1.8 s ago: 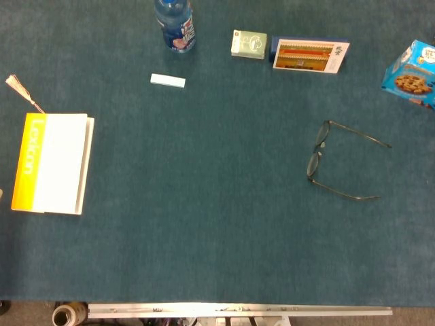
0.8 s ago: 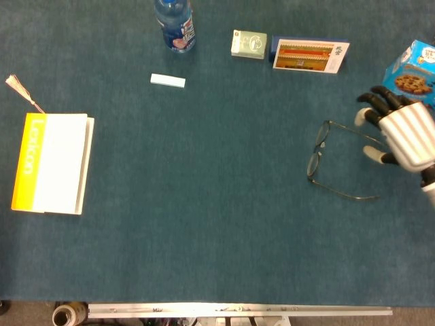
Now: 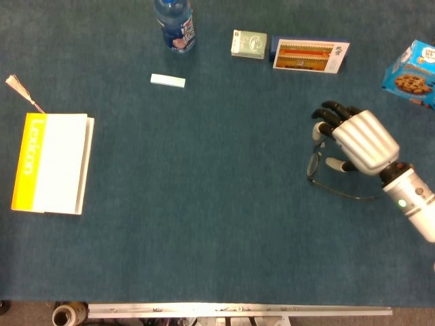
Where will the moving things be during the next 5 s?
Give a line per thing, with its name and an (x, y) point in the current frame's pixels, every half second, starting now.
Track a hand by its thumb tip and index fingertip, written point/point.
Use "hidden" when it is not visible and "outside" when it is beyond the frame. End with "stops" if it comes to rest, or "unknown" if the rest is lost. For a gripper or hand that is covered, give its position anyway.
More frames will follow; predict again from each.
thin-framed eyeglasses: (337, 158) (337, 158) (334, 154) (322, 147) (309, 142) (306, 140) stops
right robot hand: (328, 161)/(316, 139) (321, 160)/(310, 138) (314, 155)/(303, 133) (300, 150)/(290, 128) (289, 144)/(278, 122) (287, 138)/(276, 116) (300, 119)/(291, 96) (320, 92)/(314, 69) (337, 72)/(334, 52) (340, 71)/(338, 46) (331, 74)/(331, 46)

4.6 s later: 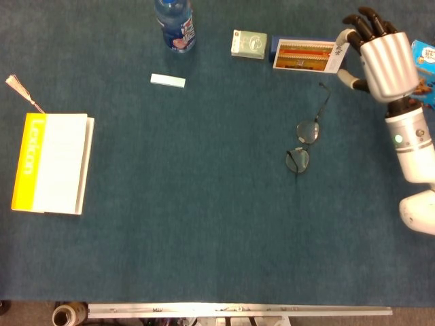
right robot hand: (339, 72)/(338, 45) (329, 74)/(329, 47) (319, 80)/(319, 52) (311, 90)/(310, 62) (304, 109)/(301, 82) (304, 126)/(299, 101) (305, 136)/(301, 112) (307, 130)/(301, 106) (303, 139)/(298, 115) (302, 147)/(296, 122) (304, 146)/(298, 123)

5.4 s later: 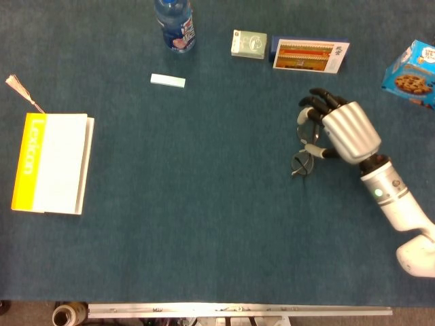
right robot hand: (306, 146)/(300, 123) (296, 130)/(292, 104) (283, 144)/(277, 119) (286, 158)/(273, 137) (288, 160)/(274, 144) (295, 156)/(281, 142) (304, 149)/(290, 136) (303, 145)/(290, 132) (302, 143)/(289, 132) (303, 141)/(291, 134) (304, 140)/(295, 134)

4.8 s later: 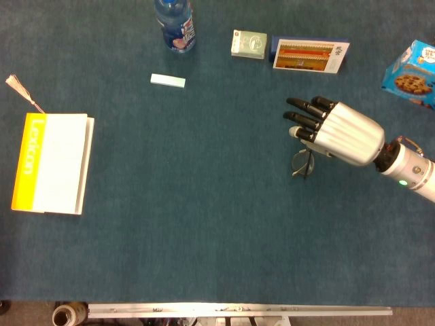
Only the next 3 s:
right robot hand: (303, 141)/(293, 134) (304, 139)/(299, 134) (305, 139)/(301, 134) (303, 138)/(299, 134) (312, 141)/(304, 136) (323, 137)/(313, 128) (338, 130)/(324, 115)

